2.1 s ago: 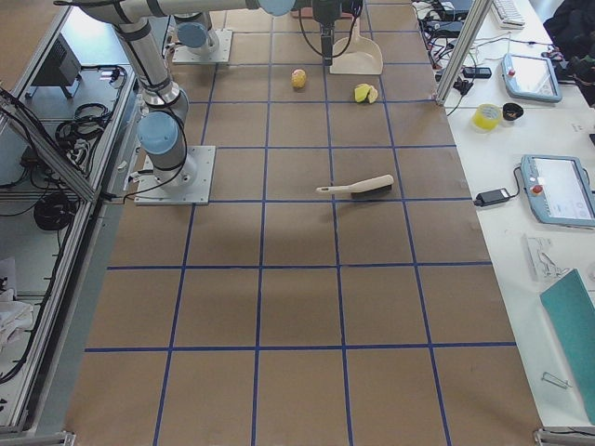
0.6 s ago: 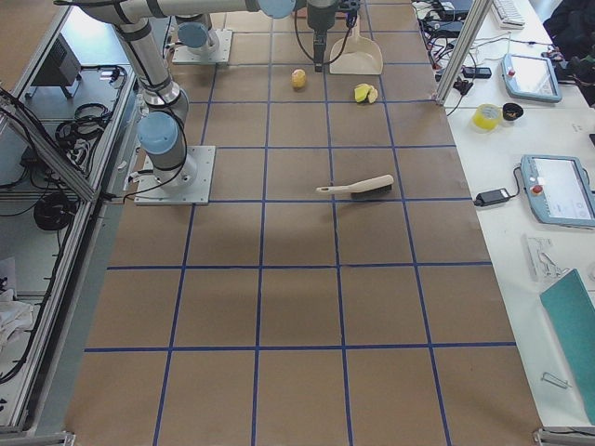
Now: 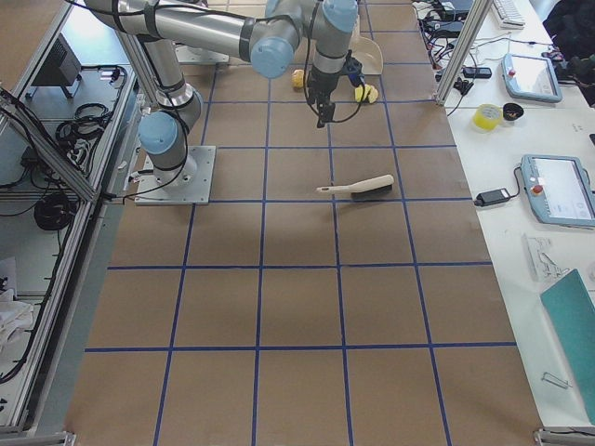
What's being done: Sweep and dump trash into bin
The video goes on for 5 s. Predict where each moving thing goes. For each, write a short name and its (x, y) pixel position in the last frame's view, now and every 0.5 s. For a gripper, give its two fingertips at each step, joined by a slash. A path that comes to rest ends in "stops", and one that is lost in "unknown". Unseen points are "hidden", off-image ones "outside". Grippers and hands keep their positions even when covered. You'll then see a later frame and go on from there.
cream hand brush with black bristles: (361, 188) (361, 188) (361, 188) (361, 188) (361, 186) (362, 184) (360, 173) (354, 146) (347, 118) (347, 106) (347, 98)
robot's left gripper: outside outside (364, 6)/(383, 3) (355, 15)/(374, 14) (348, 23)/(367, 23) (345, 27)/(363, 28) (346, 30)/(359, 31) (351, 27)/(357, 27) (352, 22)/(359, 23) (348, 30)/(355, 30) (350, 30)/(356, 31)
robot's right gripper: (312, 106)/(320, 127) (319, 155)/(332, 176) (321, 178)/(334, 199) (319, 181)/(329, 201) (322, 184)/(329, 199) (324, 189)/(326, 196) (330, 174)/(333, 180) (323, 128)/(324, 133) (312, 106)/(312, 110) (312, 96)/(312, 101) (313, 89)/(313, 94)

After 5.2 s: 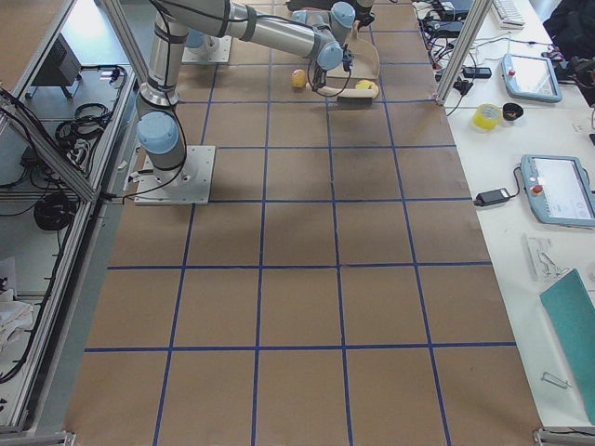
cream hand brush with black bristles: (348, 95) (349, 81) (350, 67) (346, 72) (336, 79) (320, 88) (294, 86) (284, 84) (281, 83) (283, 82) (292, 72)
beige dustpan: (353, 58) (353, 58) (353, 58) (354, 58) (355, 56) (357, 54) (343, 48) (322, 50) (310, 52) (302, 55) (311, 52)
orange potato-shaped lump: (298, 79) (298, 79) (298, 79) (298, 79) (298, 79) (298, 79) (298, 79) (298, 79) (299, 80) (299, 83) (306, 69)
yellow sponge piece: (363, 86) (362, 72) (361, 59) (361, 61) (362, 60) (363, 59) (349, 52) (328, 54) (316, 56) (308, 58) (317, 55)
pale yellow food scrap: (374, 90) (372, 76) (371, 62) (371, 63) (372, 62) (374, 61) (360, 54) (339, 56) (327, 58) (318, 60) (327, 57)
robot's left gripper: (350, 31)/(357, 31) (350, 31)/(357, 31) (350, 31)/(357, 31) (350, 32)/(357, 33) (351, 32)/(357, 33) (352, 30)/(358, 31) (336, 24)/(343, 25) (314, 30)/(321, 31) (299, 34)/(306, 35) (298, 35)/(305, 35) (309, 26)/(316, 26)
robot's right gripper: (314, 85)/(315, 90) (315, 71)/(316, 76) (318, 60)/(318, 66) (318, 63)/(318, 69) (306, 70)/(306, 74) (282, 70)/(280, 73) (259, 64)/(256, 68) (251, 62)/(249, 65) (252, 62)/(249, 66) (255, 60)/(253, 64) (263, 53)/(261, 58)

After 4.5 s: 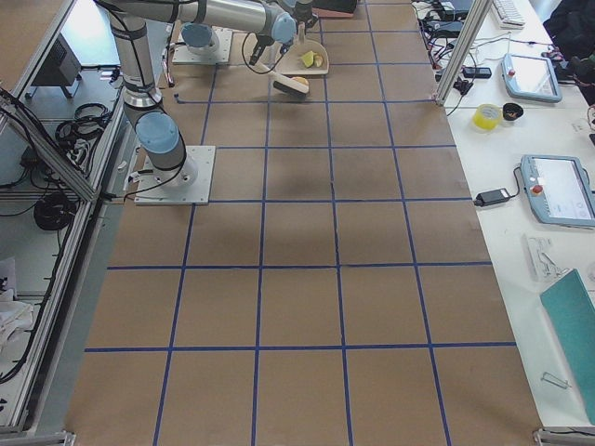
cream hand brush with black bristles: (284, 82) (292, 72) (299, 63) (303, 55) (304, 62) (305, 70) (315, 87) (330, 108) (347, 134) (364, 161) (369, 176)
beige dustpan: (302, 55) (311, 52) (315, 51) (315, 54) (316, 54) (316, 53) (326, 39) (341, 17) hidden hidden hidden
orange potato-shaped lump: (299, 83) (307, 68) (309, 59) (308, 54) (307, 54) (307, 54) hidden hidden hidden hidden hidden
yellow sponge piece: (308, 59) (318, 55) (322, 55) (322, 56) (322, 56) (322, 57) (331, 43) (344, 21) hidden hidden hidden
pale yellow food scrap: (318, 60) (328, 56) (332, 56) (331, 57) (332, 58) (333, 58) (341, 44) (354, 22) hidden hidden hidden
robot's left gripper: (299, 35)/(305, 35) (309, 26)/(316, 26) (310, 27)/(317, 27) (309, 28)/(316, 28) (310, 29)/(316, 29) (310, 30)/(317, 31) (316, 22)/(323, 23) (326, 1)/(333, 1) outside outside outside
robot's right gripper: (255, 60)/(253, 64) (263, 53)/(261, 58) (267, 49)/(265, 54) (271, 42)/(270, 47) (272, 46)/(271, 51) (269, 56)/(269, 60) (278, 72)/(278, 76) (294, 93)/(294, 98) (312, 133)/(312, 139) (331, 162)/(332, 168) (332, 177)/(333, 183)

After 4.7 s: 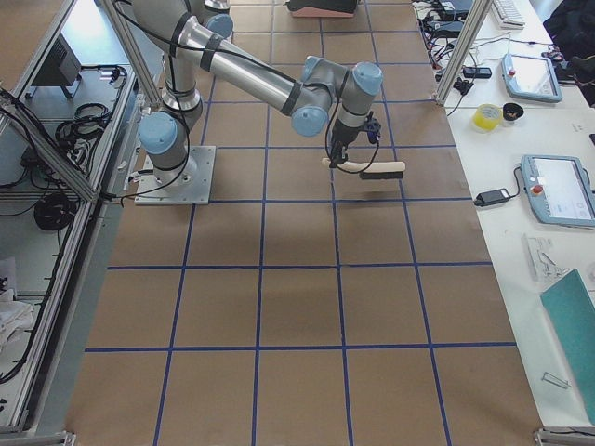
cream hand brush with black bristles: (369, 169) (369, 180) (368, 190) stops
robot's right gripper: (332, 168)/(332, 174) (332, 180)/(333, 186) (330, 184)/(331, 190) (329, 186)/(330, 195) (332, 176)/(334, 196) (336, 145)/(338, 166) (330, 99)/(332, 119) (337, 51)/(336, 69) (333, 38)/(333, 55) stops

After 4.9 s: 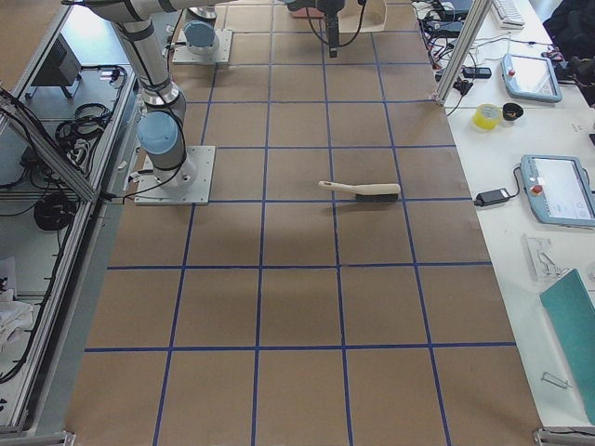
beige dustpan: (363, 13) (365, 27) (368, 40) (366, 49) (363, 52) stops
robot's left gripper: outside (363, 12)/(370, 12) (363, 24)/(370, 24) (359, 28)/(366, 28) (355, 30)/(362, 30) (356, 30)/(363, 30) (355, 29)/(364, 29) (357, 25)/(367, 25) (359, 0)/(370, 7) outside/(356, 4) outside

